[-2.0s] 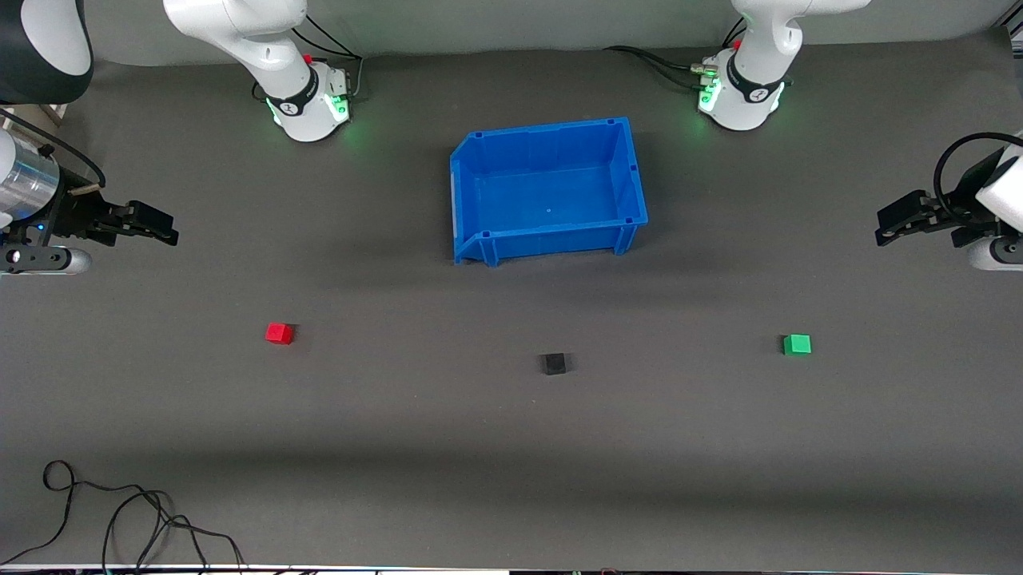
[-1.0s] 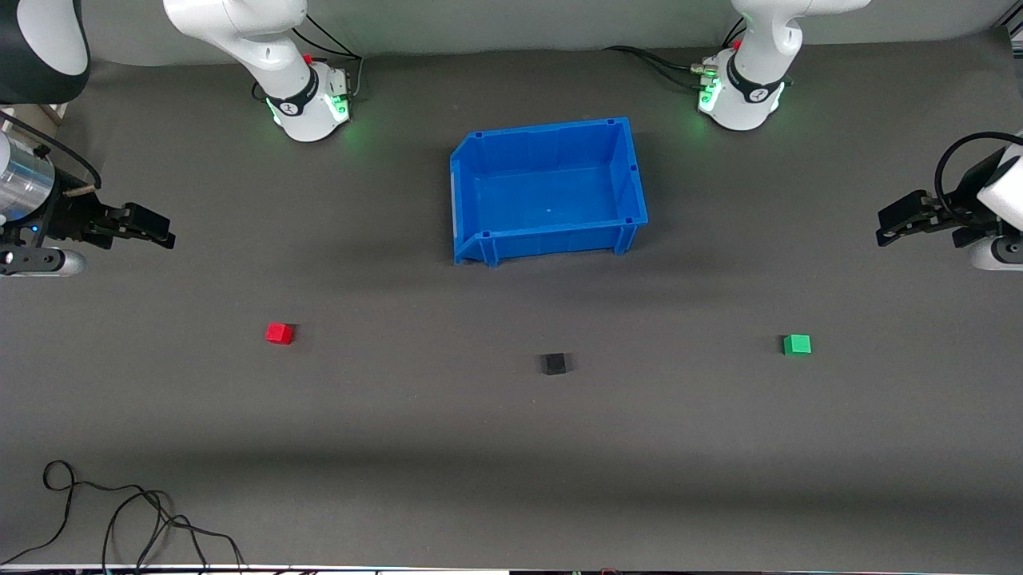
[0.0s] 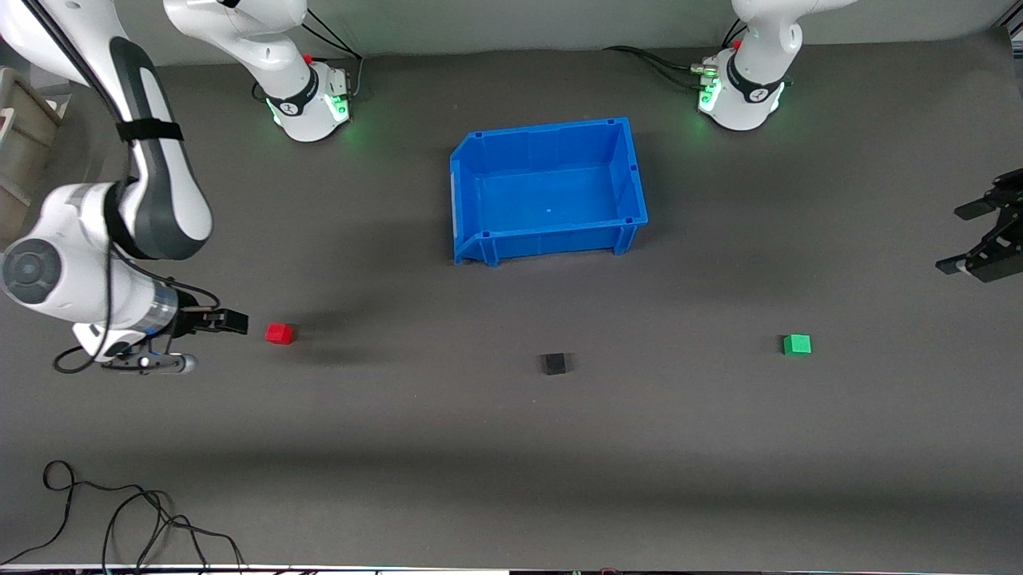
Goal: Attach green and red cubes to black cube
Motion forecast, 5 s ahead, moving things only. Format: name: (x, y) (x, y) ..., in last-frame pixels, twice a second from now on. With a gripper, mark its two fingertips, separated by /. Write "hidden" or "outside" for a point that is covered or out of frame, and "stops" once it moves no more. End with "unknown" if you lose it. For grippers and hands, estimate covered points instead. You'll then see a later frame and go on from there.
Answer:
green cube: (796, 343) (796, 343) (796, 343) (796, 343) (796, 343) (796, 343) (796, 343) (796, 343) (796, 342) (761, 348) (717, 356)
robot's left gripper: (942, 266)/(959, 217) (928, 305)/(917, 247) (875, 328)/(861, 277) (834, 340)/(824, 295) (820, 345)/(811, 304) (814, 353)/(804, 313) (813, 358)/(803, 318) (810, 362)/(799, 322) (797, 356)/(792, 338) (800, 371)/(794, 353) (755, 385)/(751, 366)
robot's right gripper: (196, 329)/(243, 329) (230, 337)/(273, 338) (247, 347)/(287, 348) (262, 344)/(301, 347) (265, 344)/(299, 347) (268, 345)/(297, 347) (268, 345)/(296, 347) stops

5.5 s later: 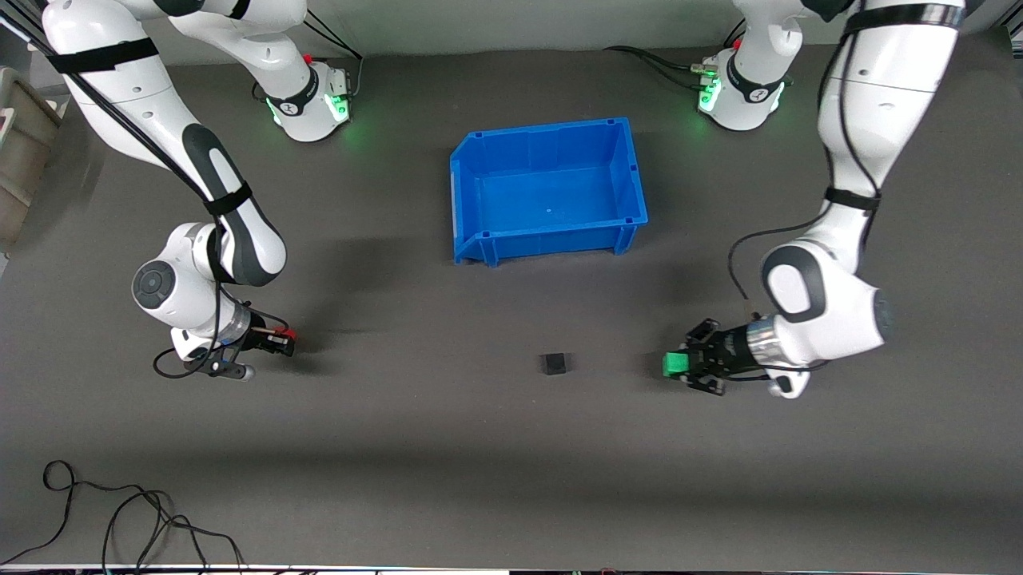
red cube: (286, 337) (303, 346) (356, 363) (405, 373) (455, 366) (492, 355) (503, 347) (511, 349) (515, 355) stops
green cube: (675, 364) (624, 361) (595, 367) (581, 364) (569, 358) (558, 351) stops
black cube: (553, 364) (553, 364) (553, 364) (556, 364) (546, 358) (537, 351) stops
robot's left gripper: (671, 377)/(671, 358) (622, 374)/(622, 356) (592, 380)/(591, 362) (578, 378)/(577, 361) (567, 371)/(567, 354) (555, 363)/(555, 346) (554, 365)/(554, 344) (557, 375)/(557, 334) (594, 390)/(595, 347) (675, 388)/(683, 344) (780, 368)/(798, 327)
robot's right gripper: (275, 350)/(290, 352) (299, 350)/(308, 360) (352, 362)/(356, 379) (400, 370)/(400, 389) (452, 359)/(452, 377) (484, 350)/(484, 368) (494, 343)/(493, 360) (503, 345)/(502, 362) (506, 352)/(505, 369) stops

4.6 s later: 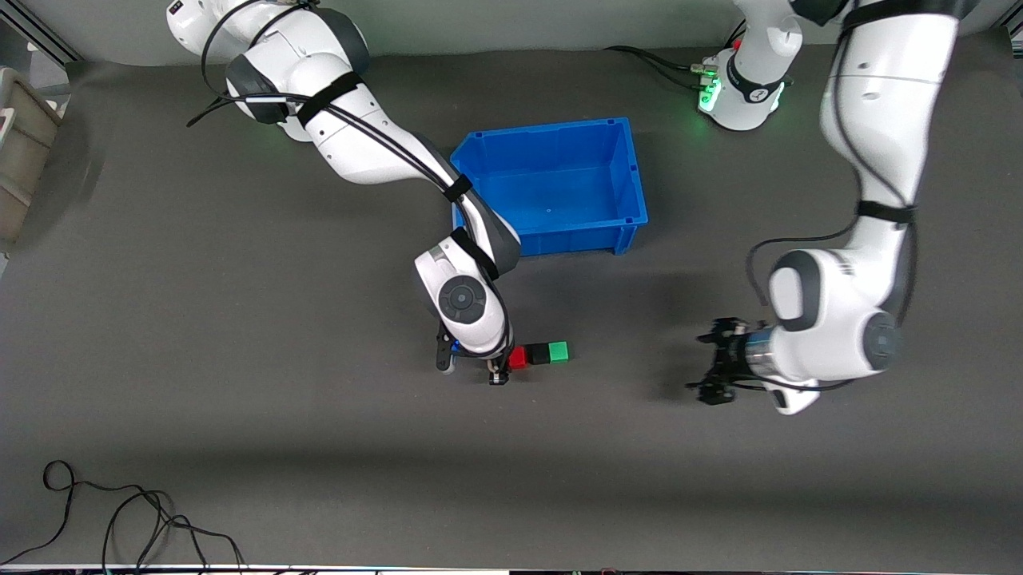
robot's left gripper: (691, 386)/(701, 342) (796, 362)/(816, 322) (839, 333)/(870, 299) (873, 310)/(924, 292) (899, 258)/(964, 251) (890, 251)/(958, 249) (880, 247)/(950, 251) (885, 247)/(955, 250) stops
robot's right gripper: (508, 353)/(507, 370) (510, 351)/(510, 368) (509, 347)/(508, 373) (482, 354)/(480, 399) (364, 312)/(376, 364) (206, 248)/(241, 287) (114, 239)/(160, 256) (107, 267)/(156, 274) (103, 270)/(154, 272) (96, 267)/(153, 269) (81, 262)/(136, 266)

